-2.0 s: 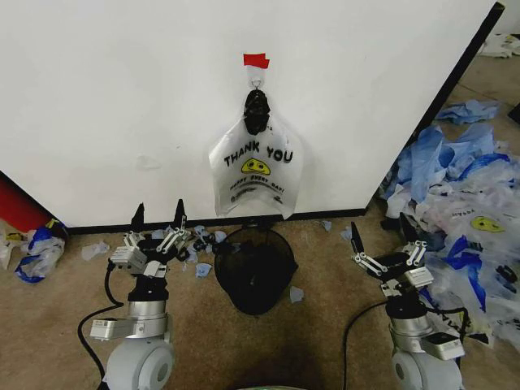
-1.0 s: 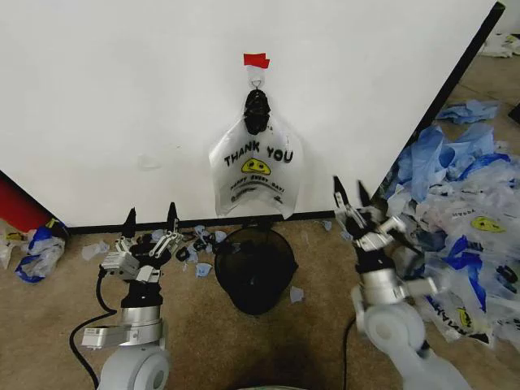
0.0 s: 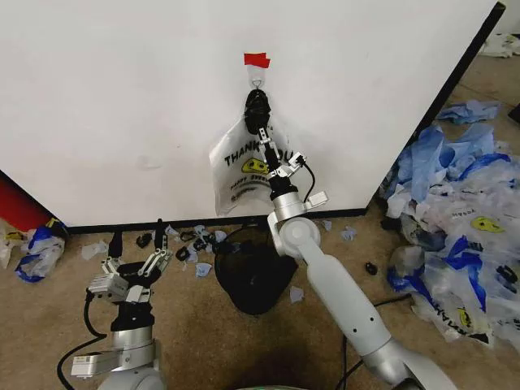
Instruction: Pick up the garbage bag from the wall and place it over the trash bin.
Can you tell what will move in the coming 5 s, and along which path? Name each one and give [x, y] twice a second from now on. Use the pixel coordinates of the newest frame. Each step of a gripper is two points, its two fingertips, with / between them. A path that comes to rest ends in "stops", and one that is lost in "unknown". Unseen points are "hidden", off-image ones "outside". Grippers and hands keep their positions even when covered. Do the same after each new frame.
translucent plastic bag with blue tape: [257, 165] [257, 165] [257, 165] [257, 165] [257, 165] [258, 163] [260, 162] [263, 167] [266, 167] [269, 177] [271, 188]
robot's left gripper: [120, 229]/[158, 221] [125, 231]/[163, 224] [131, 234]/[168, 228] [132, 238]/[170, 231] [137, 238]/[175, 233] [138, 238]/[176, 233] [142, 236]/[179, 232] [141, 235]/[179, 231] [139, 233]/[177, 229] stops
robot's right gripper: [264, 134]/[260, 119] [261, 132]/[257, 117] [262, 129]/[259, 114] [255, 126]/[252, 114] [259, 121]/[258, 116] [259, 121]/[259, 121] [273, 154]/[273, 154] [284, 188]/[284, 188] [296, 225]/[296, 225] [284, 257]/[284, 257] [279, 279]/[278, 279]

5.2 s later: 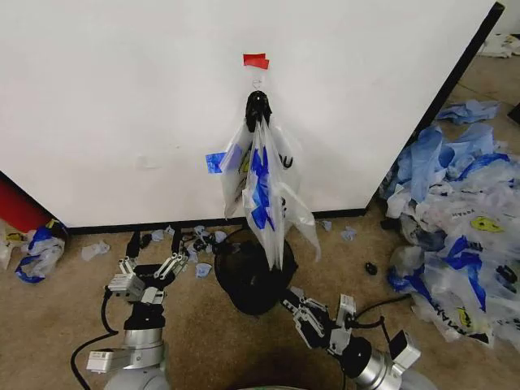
translucent plastic bag with blue tape: [272, 193] [274, 199] [270, 195] [263, 184] [261, 178] [258, 179] [256, 180] [258, 180] stops
robot's left gripper: [139, 230]/[177, 226] [140, 230]/[177, 226] [140, 230]/[177, 227] [143, 229]/[180, 226] [162, 212]/[199, 214] [202, 200]/[234, 211] [223, 176]/[252, 188] [239, 174]/[266, 188] [233, 177]/[258, 191] [230, 173]/[251, 184] [240, 172]/[251, 178]
robot's right gripper: [275, 288]/[275, 288] [272, 304]/[272, 304] [272, 299]/[272, 299] [286, 231]/[286, 231] [278, 223]/[277, 223] [250, 236]/[250, 237] [251, 240]/[251, 240] [264, 237]/[264, 237] stops

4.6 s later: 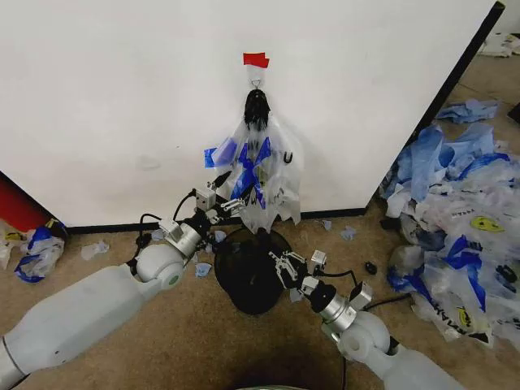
translucent plastic bag with blue tape: [261, 180] [261, 180] [259, 180] [256, 178] [254, 176] [252, 176] [248, 176] [246, 176] [243, 176] [239, 177] [236, 178]
robot's left gripper: [231, 173]/[252, 184] [242, 172]/[250, 177] [241, 177]/[241, 177] [228, 172]/[228, 172] [225, 171]/[225, 171] [225, 170]/[225, 170] [214, 170]/[215, 170] [214, 171]/[215, 171] [212, 173]/[212, 173] [204, 175]/[204, 176] [204, 175]/[204, 175]
robot's right gripper: [264, 242]/[263, 242] [265, 241]/[265, 241] [265, 241]/[265, 241] [269, 238]/[269, 238] [301, 214]/[294, 219] [303, 161]/[285, 169] [267, 170]/[246, 177] [257, 169]/[236, 179] [250, 170]/[231, 178] [241, 172]/[226, 177] [242, 175]/[227, 181]

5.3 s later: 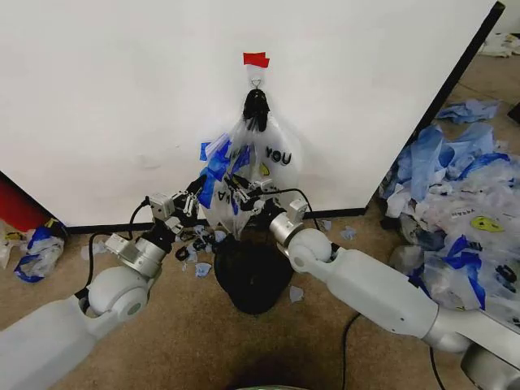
translucent plastic bag with blue tape: [234, 178] [234, 177] [244, 175] [252, 175] [249, 188] [247, 201] [243, 215] [254, 203] [259, 205] [253, 214] [247, 220]
robot's left gripper: [204, 176]/[204, 176] [202, 179]/[202, 179] [200, 177]/[200, 177] [198, 182]/[198, 182] [207, 195]/[207, 195] [214, 217]/[215, 217] [212, 219]/[212, 219] [211, 186]/[211, 186] [216, 181]/[217, 181] [209, 202]/[209, 203] [205, 203]/[205, 203]
robot's right gripper: [234, 176]/[227, 178] [229, 176]/[229, 176] [253, 151]/[253, 152] [297, 154]/[296, 154] [291, 191]/[291, 191] [278, 218]/[278, 218] [271, 219]/[270, 219] [298, 179]/[298, 179] [314, 161]/[314, 161] [295, 187]/[295, 187] [276, 193]/[276, 193]

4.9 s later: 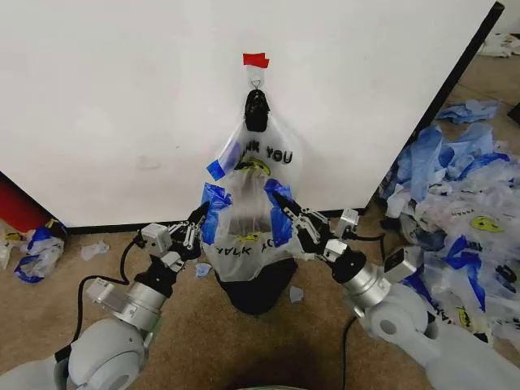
translucent plastic bag with blue tape: [248, 221] [244, 215] [233, 222] [240, 232] [255, 241] [260, 254] [262, 263] [263, 270] [262, 275] [261, 275] [259, 272]
robot's left gripper: [206, 203]/[206, 203] [204, 191]/[204, 191] [202, 199]/[202, 199] [202, 220]/[202, 220] [200, 236]/[200, 236] [200, 257]/[200, 257] [200, 279]/[200, 279] [200, 282]/[201, 282] [208, 291]/[208, 291] [204, 281]/[205, 281] [207, 283]/[207, 283]
robot's right gripper: [278, 195]/[278, 195] [271, 185]/[271, 185] [251, 197]/[251, 197] [275, 208]/[275, 208] [307, 234]/[307, 234] [323, 255]/[322, 255] [332, 265]/[332, 265] [324, 277]/[324, 277] [320, 278]/[319, 278] [317, 270]/[317, 270] [307, 272]/[307, 272]

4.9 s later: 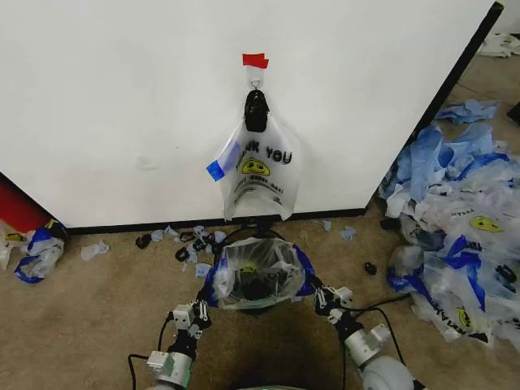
robot's left gripper: [208, 285]/[208, 285] [201, 275]/[201, 275] [203, 285]/[203, 285] [209, 286]/[209, 286] [208, 285]/[208, 285] [202, 281]/[216, 281] [186, 282]/[215, 283] [176, 284]/[207, 287] [176, 295]/[207, 298] [157, 225]/[191, 228] [175, 204]/[205, 214]
robot's right gripper: [309, 273]/[309, 273] [312, 256]/[311, 256] [305, 268]/[305, 268] [306, 266]/[306, 266] [304, 262]/[304, 262] [307, 265]/[304, 266] [325, 256]/[309, 264] [335, 253]/[312, 265] [339, 244]/[316, 257] [362, 216]/[335, 226] [379, 220]/[350, 228]

